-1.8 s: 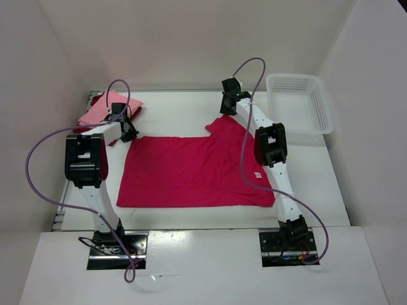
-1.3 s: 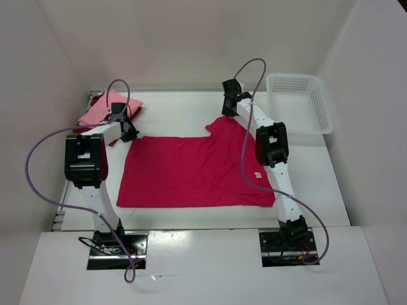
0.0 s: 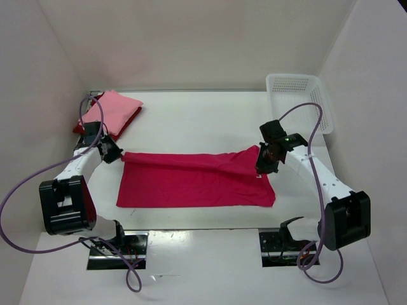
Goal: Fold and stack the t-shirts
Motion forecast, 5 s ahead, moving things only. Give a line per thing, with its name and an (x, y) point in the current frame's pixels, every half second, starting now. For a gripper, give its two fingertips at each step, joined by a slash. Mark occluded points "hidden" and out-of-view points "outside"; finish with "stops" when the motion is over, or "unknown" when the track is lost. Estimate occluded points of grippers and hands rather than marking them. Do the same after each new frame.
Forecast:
robot's left gripper: (121, 155)/(121, 155) (116, 156)/(118, 154) (137, 153)/(139, 151) (144, 162)/(146, 161) (139, 169)/(141, 167) (138, 162)/(140, 160) (141, 161)/(143, 159) (144, 161)/(146, 159) (144, 160)/(147, 158) (153, 155)/(155, 154) (151, 164)/(153, 162)
robot's right gripper: (258, 172)/(258, 172) (259, 181)/(260, 181) (228, 167)/(234, 169) (221, 169)/(225, 169) (222, 182)/(222, 182) (218, 182)/(223, 183) (222, 181)/(228, 182) (222, 183)/(222, 183) (212, 198)/(215, 198) (224, 183)/(224, 183) (236, 194)/(236, 194)

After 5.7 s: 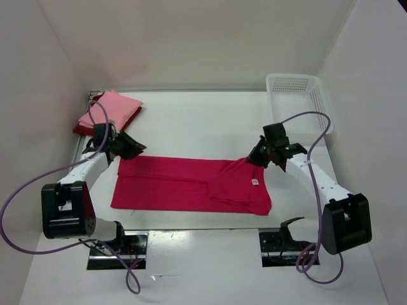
robot's left gripper: (143, 150)/(145, 147) (195, 160)/(198, 158) (207, 166)/(210, 165) (200, 163)/(203, 161) (196, 154)/(198, 152) (198, 180)/(204, 179) (204, 192)/(212, 191) (210, 187)/(218, 187) (215, 187)/(217, 187) (215, 187)/(215, 187) (202, 180)/(202, 180)
robot's right gripper: (246, 160)/(246, 160) (251, 155)/(257, 159) (253, 158)/(253, 158) (261, 168)/(261, 168) (257, 161)/(262, 165) (246, 187)/(249, 189) (245, 189)/(248, 192) (241, 193)/(244, 196) (238, 198)/(244, 202) (241, 201)/(241, 201) (239, 198)/(239, 198)

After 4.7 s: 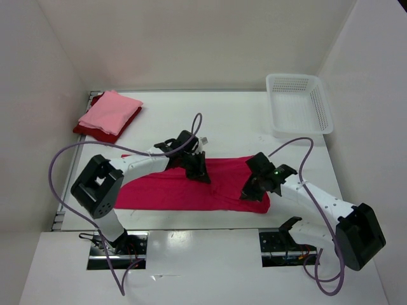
robot's left gripper: (210, 182)/(210, 182) (204, 187)/(216, 186) (210, 185)/(218, 185) (212, 185)/(218, 185) (213, 189)/(215, 189) (214, 187)/(214, 187) (205, 195)/(210, 195) (194, 171)/(203, 170) (165, 161)/(172, 156) (149, 169)/(154, 162) (159, 148)/(161, 147)
robot's right gripper: (241, 198)/(241, 198) (239, 200)/(239, 200) (239, 199)/(239, 199) (239, 199)/(239, 199) (239, 198)/(239, 198) (239, 198)/(239, 198) (241, 199)/(241, 199) (240, 190)/(245, 192) (249, 168)/(249, 168) (260, 168)/(260, 168) (234, 168)/(234, 168)

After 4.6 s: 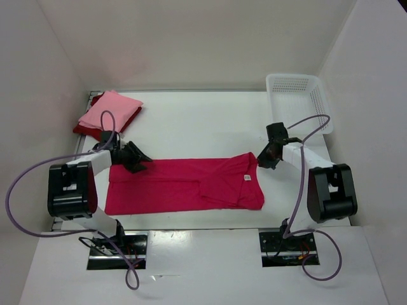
crimson t-shirt: (184, 185) (184, 185) (175, 172) (170, 153) (170, 153) (174, 154) (188, 157) (204, 159) (202, 157) (198, 154) (198, 154)
robot's left gripper: (147, 167)/(152, 161) (162, 146)/(163, 145) (161, 147)/(162, 146) (161, 150)/(163, 149) (160, 151)/(160, 151) (158, 149)/(160, 148) (167, 140)/(176, 137) (183, 129)/(188, 127) (182, 119)/(182, 119) (163, 136)/(177, 129) (164, 194)/(174, 190)
robot's right gripper: (260, 165)/(260, 165) (231, 171)/(231, 171) (217, 148)/(217, 148) (205, 112)/(210, 114) (184, 170)/(188, 171) (176, 176)/(178, 177) (211, 172)/(211, 172) (223, 172)/(230, 174) (225, 168)/(232, 170) (225, 184)/(231, 186) (223, 205)/(229, 208)

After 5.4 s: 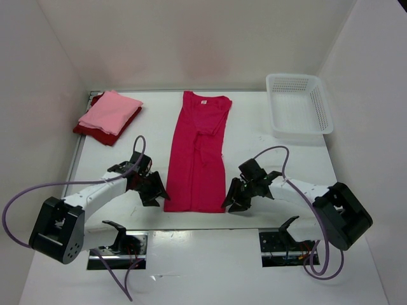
crimson t-shirt: (198, 154) (198, 154) (199, 151) (201, 143) (201, 136) (202, 134) (202, 134) (201, 137) (198, 146) (196, 150) (196, 150)
robot's left gripper: (160, 205)/(169, 199) (165, 206)/(169, 203) (169, 207)/(169, 207) (172, 166)/(172, 166) (174, 140)/(174, 140) (177, 133)/(179, 132) (182, 141)/(185, 139) (181, 164)/(184, 163) (170, 188)/(173, 186) (180, 177)/(183, 176) (182, 185)/(185, 184)
robot's right gripper: (222, 207)/(228, 210) (222, 207)/(225, 209) (221, 211)/(221, 211) (229, 172)/(229, 172) (227, 146)/(227, 146) (229, 140)/(230, 141) (227, 137)/(227, 137) (215, 168)/(215, 168) (221, 184)/(221, 184) (201, 157)/(201, 157) (196, 161)/(196, 161)

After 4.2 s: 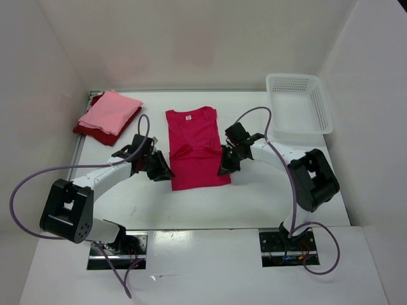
crimson t-shirt: (196, 149) (196, 150) (196, 150) (195, 151) (195, 151) (195, 150) (195, 149) (195, 149) (195, 149) (195, 149) (197, 160)
robot's left gripper: (171, 178)/(174, 177) (186, 180)/(189, 179) (181, 184)/(184, 183) (173, 186)/(176, 185) (170, 187)/(174, 185) (167, 194)/(172, 191) (166, 193)/(171, 190) (164, 190)/(168, 186) (167, 187)/(169, 186) (168, 185)/(168, 185) (168, 193)/(168, 193)
robot's right gripper: (218, 175)/(218, 175) (197, 165)/(197, 165) (198, 154)/(198, 154) (189, 129)/(189, 129) (195, 159)/(195, 159) (194, 151)/(194, 151) (195, 151)/(195, 151) (214, 172)/(222, 174) (223, 179)/(231, 183) (224, 184)/(224, 184) (225, 194)/(225, 194)

